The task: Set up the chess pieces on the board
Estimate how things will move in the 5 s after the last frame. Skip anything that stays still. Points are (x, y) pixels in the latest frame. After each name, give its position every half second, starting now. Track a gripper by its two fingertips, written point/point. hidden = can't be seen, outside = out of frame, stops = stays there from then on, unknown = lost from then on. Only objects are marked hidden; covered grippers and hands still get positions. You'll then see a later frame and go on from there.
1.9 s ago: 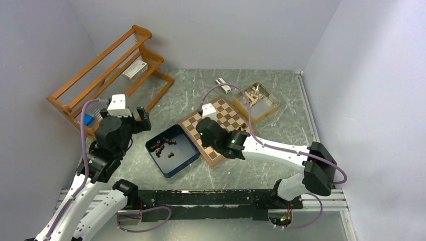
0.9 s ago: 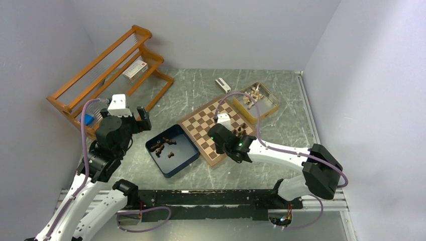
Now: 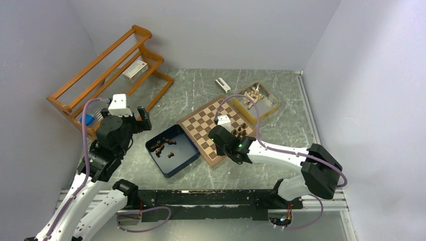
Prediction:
robot's right gripper: (218, 146)/(219, 146) (218, 147)/(219, 146) (217, 148)/(220, 147) (214, 145)/(219, 143) (200, 135)/(206, 133) (175, 136)/(179, 134) (167, 141)/(171, 138) (165, 141)/(169, 138) (166, 140)/(169, 138) (168, 140)/(169, 139) (173, 135)/(175, 134)

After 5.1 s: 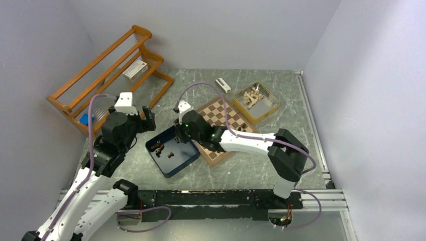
robot's right gripper: (176, 132)/(178, 131) (198, 124)/(199, 124) (222, 125)/(224, 125) (222, 129)/(224, 128) (223, 132)/(224, 132) (224, 135)/(225, 135) stops

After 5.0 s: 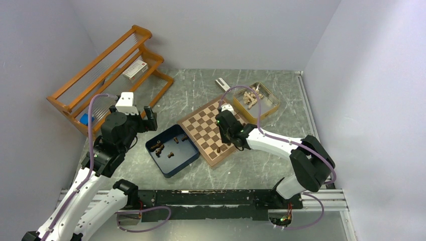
dark brown chess pawn: (176, 140) (176, 140) (176, 140) (176, 140) hidden hidden hidden (189, 129) (198, 130) (199, 139) (196, 141)
robot's left gripper: (134, 112)/(156, 113) (134, 112)/(156, 113) (134, 112)/(156, 113) (129, 112)/(151, 112) (122, 113)/(145, 111) (121, 113)/(144, 110) (123, 113)/(145, 111) (137, 112)/(154, 113) (171, 119)/(180, 133) (190, 130)/(190, 147) (198, 137)/(195, 151)
robot's right gripper: (223, 136)/(226, 135) (221, 132)/(224, 131) (209, 124)/(213, 123) (177, 137)/(181, 135) (173, 143)/(176, 141) (175, 142)/(178, 140) (176, 141)/(177, 140) (182, 130)/(183, 129) (204, 126)/(204, 125) (201, 141)/(201, 140) (199, 143)/(199, 142)

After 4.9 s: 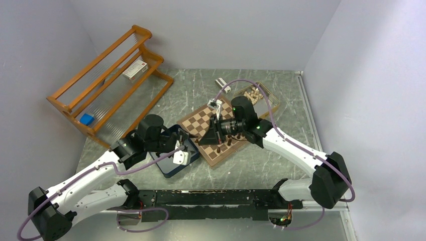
dark brown chess pawn: (196, 141) (196, 141) (196, 140) (197, 134) (200, 130) (202, 127) hidden hidden hidden hidden hidden
robot's left gripper: (198, 137)/(195, 152) (198, 139)/(196, 147) (197, 137)/(197, 141) (196, 132)/(197, 135) (197, 130)/(198, 133) (196, 126)/(203, 143) (184, 118)/(195, 138) (164, 110)/(181, 127) (152, 108)/(172, 122) stops
robot's right gripper: (199, 143)/(199, 142) (198, 143)/(198, 143) (197, 140)/(198, 140) (198, 133)/(198, 133) (199, 130)/(199, 129) (202, 129)/(203, 129) (216, 123)/(217, 123) (221, 133)/(222, 133) (218, 139)/(219, 138) stops

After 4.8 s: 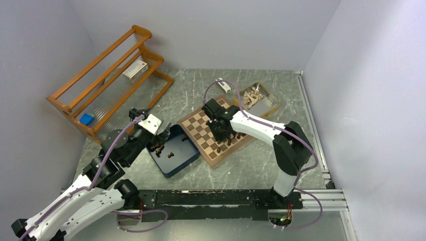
robot's left gripper: (151, 108)/(171, 122) (151, 108)/(171, 122) (151, 108)/(171, 122) (151, 108)/(171, 122) (151, 108)/(171, 122) (151, 108)/(171, 122) (151, 108)/(171, 122) (150, 110)/(172, 120) (160, 120)/(177, 125) (173, 138)/(183, 142) (168, 140)/(176, 141)
robot's right gripper: (219, 141)/(220, 141) (218, 141)/(219, 141) (220, 142)/(221, 142) (219, 142)/(221, 141) (218, 141)/(220, 141) (218, 141)/(220, 140) (217, 141)/(220, 140) (214, 136)/(219, 134) (217, 121)/(223, 119) (224, 120)/(231, 118) (226, 119)/(233, 117)

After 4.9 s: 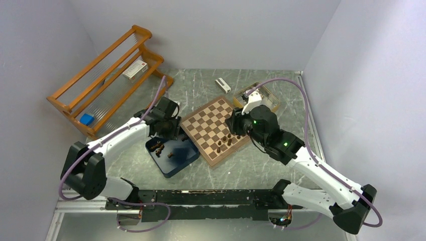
dark brown chess pawn: (171, 155) (171, 155) (171, 155) (171, 155) (171, 155) (171, 153) (177, 144) (190, 130) (198, 125) stops
robot's left gripper: (169, 137)/(178, 139) (167, 149)/(175, 150) (168, 155)/(173, 156) (170, 154)/(174, 155) (170, 153)/(174, 154) (170, 152)/(174, 152) (175, 144)/(178, 145) (191, 127)/(193, 127) (196, 122)/(197, 121) stops
robot's right gripper: (226, 120)/(232, 118) (228, 118)/(235, 116) (228, 118)/(235, 116) (227, 120)/(233, 118) (225, 121)/(232, 119) (224, 122)/(230, 119) (215, 126)/(221, 124) (200, 136)/(205, 134) (193, 131)/(199, 127) (194, 126)/(199, 123) (198, 122)/(198, 122)

